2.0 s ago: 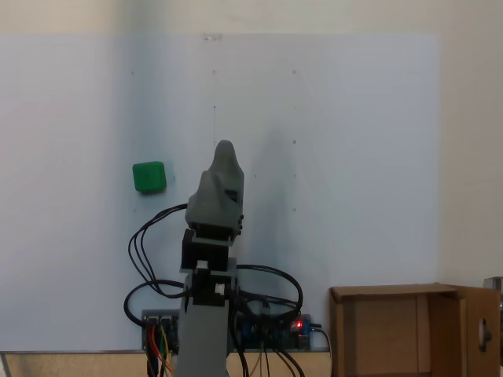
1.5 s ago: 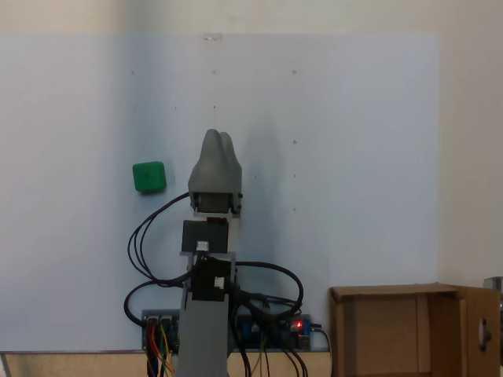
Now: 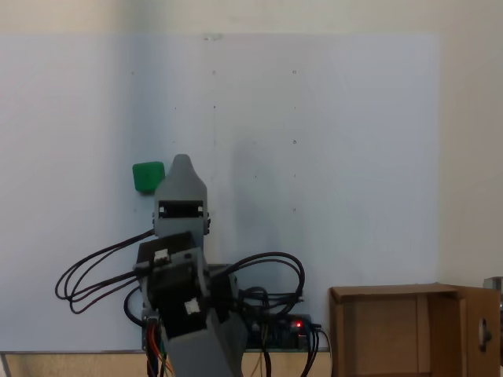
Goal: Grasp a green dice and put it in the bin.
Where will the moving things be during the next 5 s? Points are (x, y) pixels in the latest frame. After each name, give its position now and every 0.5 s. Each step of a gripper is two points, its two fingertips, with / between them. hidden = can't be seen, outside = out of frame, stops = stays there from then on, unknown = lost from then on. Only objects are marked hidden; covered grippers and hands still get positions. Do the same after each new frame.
gripper: (179, 161)/(177, 202) (164, 161)/(158, 201) (157, 151)/(149, 190) (151, 147)/(145, 187) (142, 150)/(138, 190) (151, 156)/(147, 195) (149, 153)/(145, 191) (151, 156)/(148, 193) (150, 155)/(147, 192) (149, 153)/(147, 190) (148, 151)/(146, 187)

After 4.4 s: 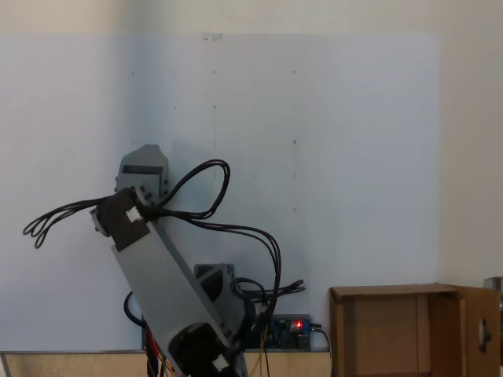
gripper: (150, 154)/(147, 190) (147, 152)/(146, 187) (149, 151)/(147, 187) (157, 161)/(155, 195) (156, 160)/(153, 193) (150, 156)/(148, 188) (150, 159)/(148, 186) (156, 167)/(153, 187) (166, 161)/(161, 180) (197, 140)/(185, 158) (201, 118)/(186, 137)

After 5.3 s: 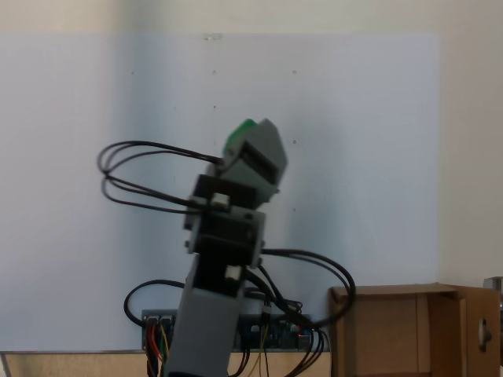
green dice: (247, 142) (313, 191) (342, 250) (370, 309) (389, 328) (393, 317) (395, 319) (391, 314) hidden (391, 313) (391, 313)
gripper: (268, 128)/(250, 143) (339, 181)/(317, 193) (379, 266)/(354, 270) (389, 320)/(364, 318) (408, 321)/(383, 319) (413, 317)/(390, 316) (431, 321)/(393, 318) (453, 317)/(410, 314) (489, 248)/(431, 249) (397, 129)/(354, 151) (262, 65)/(244, 105)

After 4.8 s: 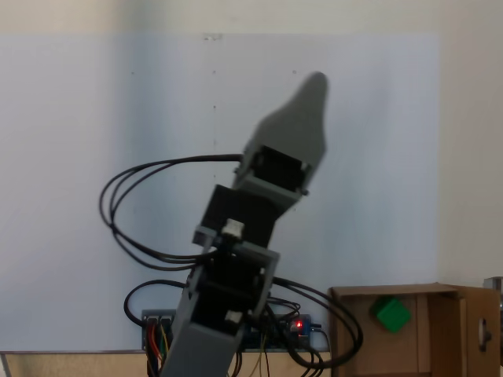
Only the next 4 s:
gripper: (301, 67)/(276, 102) (217, 99)/(211, 137) (208, 92)/(204, 121) (208, 96)/(204, 116) (206, 102)/(204, 116) (209, 121)/(207, 136) (205, 131)/(203, 128) (204, 160)/(202, 141) (205, 165)/(203, 146)

